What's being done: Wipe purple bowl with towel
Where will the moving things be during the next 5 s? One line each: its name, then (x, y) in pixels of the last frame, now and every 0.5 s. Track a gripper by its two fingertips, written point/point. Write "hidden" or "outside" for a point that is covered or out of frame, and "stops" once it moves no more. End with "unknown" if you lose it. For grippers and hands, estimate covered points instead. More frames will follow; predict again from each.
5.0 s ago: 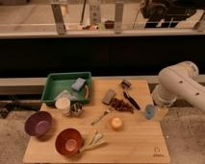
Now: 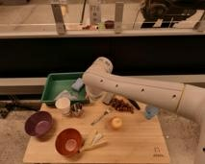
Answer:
robot's right gripper: (93, 101)/(91, 98) (86, 99)/(85, 97) (82, 98)/(80, 96) (76, 97)/(75, 96) (70, 98)/(69, 96) (68, 98)/(67, 96) (65, 98)/(64, 96) (62, 98)/(61, 97) (60, 98)/(59, 96) stops

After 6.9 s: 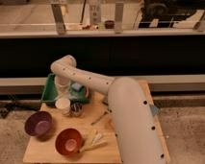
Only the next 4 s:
robot's right gripper: (62, 96)/(59, 93) (65, 97)/(55, 85) (72, 96)/(57, 86) (75, 95)/(57, 88) (73, 96)/(55, 91) (74, 97)/(57, 92) (74, 97)/(58, 92) (68, 96)/(61, 94) (65, 95)/(64, 95)

